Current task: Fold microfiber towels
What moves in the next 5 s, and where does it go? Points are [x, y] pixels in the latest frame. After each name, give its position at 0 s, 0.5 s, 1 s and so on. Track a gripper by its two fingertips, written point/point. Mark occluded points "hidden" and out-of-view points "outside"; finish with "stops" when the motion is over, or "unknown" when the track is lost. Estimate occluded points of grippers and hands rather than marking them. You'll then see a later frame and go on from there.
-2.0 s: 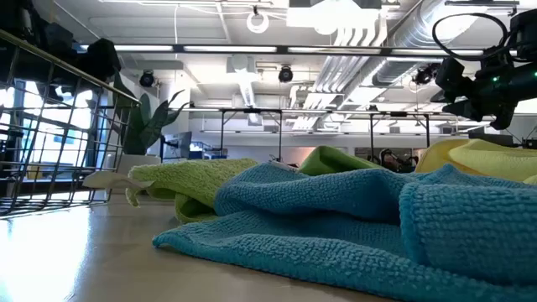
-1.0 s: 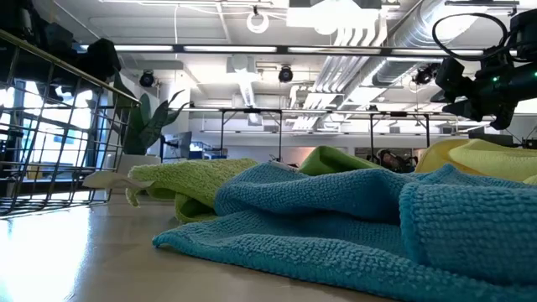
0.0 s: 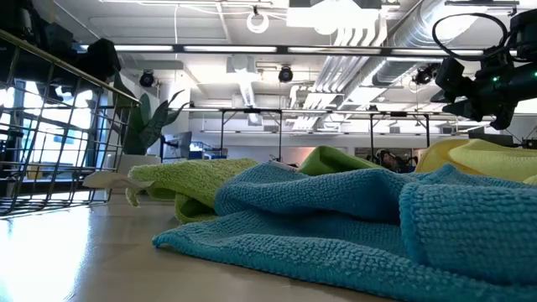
robot's left gripper: [108, 79]/[115, 76] [108, 79]/[115, 76] [108, 79]/[115, 76] [108, 79]/[115, 76] [134, 67]/[137, 60] outside outside [208, 3]/outside [263, 70]/[264, 68] [301, 122]/[304, 125] [303, 155]/[308, 159]

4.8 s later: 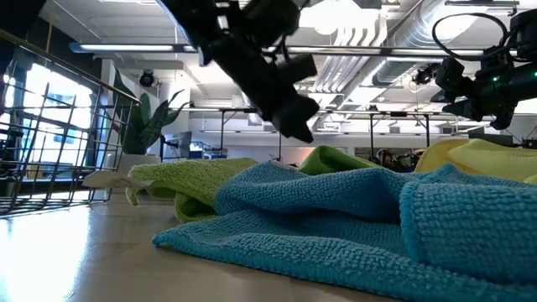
light green microfiber towel: [214, 188] [214, 188] [214, 188] [214, 188] [216, 188] [228, 186] [240, 184] [250, 184] stops
green microfiber towel: [338, 170] [351, 172] [370, 168] [387, 164] [386, 164] [381, 167] [375, 170] [373, 171] [373, 171] [373, 171] [366, 171]
robot's left gripper: [306, 135]/[311, 139] [326, 174]/[331, 177] [392, 123]/[399, 125] [307, 119]/[311, 120] [280, 149]/[275, 149] [275, 188]/[273, 191] [258, 177]/[259, 181] [249, 170]/[251, 174] [322, 130]/[324, 132] [380, 151]/[383, 156] [360, 159]/[364, 161]

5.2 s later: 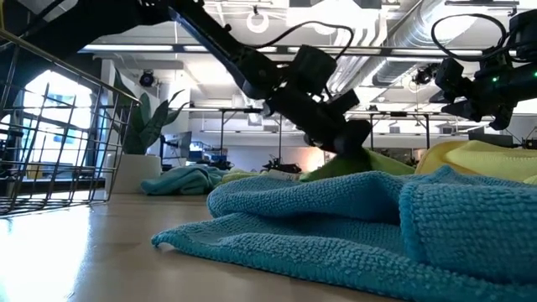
green microfiber towel: [362, 171] [372, 173] stops
yellow microfiber towel: [487, 173] [487, 173] [487, 173] [487, 175] [502, 171] [506, 176] stops
robot's left gripper: [361, 154]/[365, 155] [442, 111]/[446, 113] [508, 90]/[515, 93] outside [428, 171]/[434, 173] [435, 151]/[440, 150] [294, 204]/[293, 206] [286, 215]/[282, 218] [362, 172]/[363, 176] [328, 133]/[328, 132] [358, 135]/[359, 134]
robot's right gripper: [430, 101]/[441, 109] [430, 101]/[441, 109] [430, 101]/[441, 109] [430, 101]/[441, 109] [430, 101]/[441, 109] [430, 101]/[440, 109] [429, 101]/[440, 109] [429, 101]/[440, 109] [440, 96]/[450, 105] [433, 92]/[442, 103] [412, 49]/[409, 66]

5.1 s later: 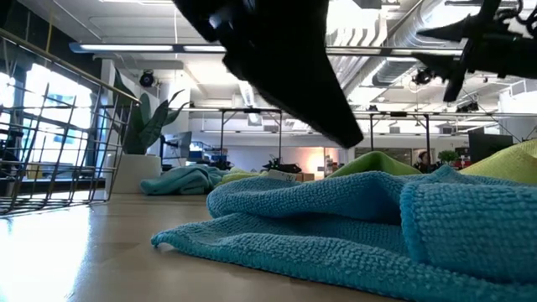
blue microfiber towel: [394, 231] [392, 233] [381, 235] [359, 227] [369, 210] [363, 203] [361, 202] [372, 203] [379, 204] stops
yellow microfiber towel: [507, 178] [507, 178] [507, 178] [507, 178] [507, 178] [508, 182] [523, 190] [532, 193] stops
robot's left gripper: [355, 143]/[358, 143] [357, 209]/[366, 212] [349, 216]/[359, 219] [260, 235]/[262, 243] [269, 197]/[272, 204] [272, 195]/[276, 201] [272, 195]/[276, 202] [292, 193]/[295, 200] [326, 162]/[328, 169] [267, 156]/[264, 171] [226, 134]/[220, 143]
robot's right gripper: [416, 33]/[411, 51] outside/[418, 20] outside [399, 4]/[389, 28] [448, 87]/[445, 112] [521, 182]/[511, 193] outside [508, 57]/[490, 81] [429, 59]/[425, 73] [431, 107]/[425, 118] [420, 77]/[414, 100]

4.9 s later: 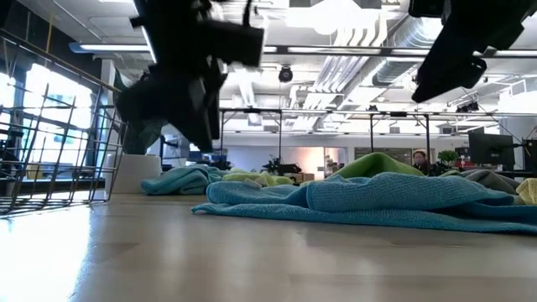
blue microfiber towel: [379, 204] [379, 204] [379, 204] [378, 205] [374, 204] [370, 203] [375, 206] [375, 206] [374, 205] [372, 204] [369, 202]
robot's left gripper: [218, 138]/[212, 151] [274, 146]/[272, 150] [258, 181]/[250, 186] [240, 192]/[231, 192] [238, 180]/[230, 175] [243, 172]/[234, 167] [234, 191]/[228, 190] [244, 185]/[242, 187] [229, 196]/[226, 193] [237, 191]/[236, 189] [240, 187]/[240, 187]

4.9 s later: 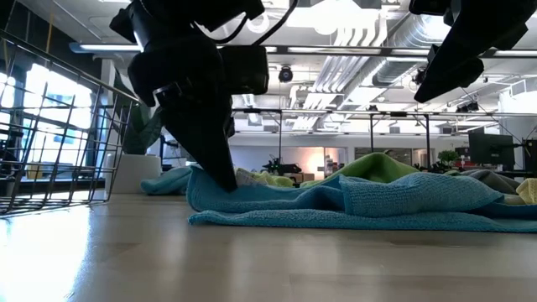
blue microfiber towel: [372, 204] [356, 195] [340, 178] [337, 175] [336, 174] [337, 173] [337, 171] [337, 168] [336, 149] stops
robot's left gripper: [237, 190]/[237, 190] [260, 154]/[260, 154] [271, 103]/[271, 103] [258, 93]/[258, 93] [259, 92]/[259, 92] [264, 90]/[264, 90] [270, 90]/[270, 90] [267, 86]/[267, 86] [287, 6]/[287, 6] [288, 20]/[288, 20] [290, 20]/[290, 20]
robot's right gripper: [429, 78]/[418, 100] [427, 78]/[417, 100] [405, 53]/[401, 83] [383, 36]/[388, 72] [353, 84]/[359, 101] [321, 82]/[316, 103] [321, 123]/[314, 138] [382, 176]/[380, 190] [400, 116]/[391, 134] [363, 50]/[365, 77] [316, 27]/[331, 51]

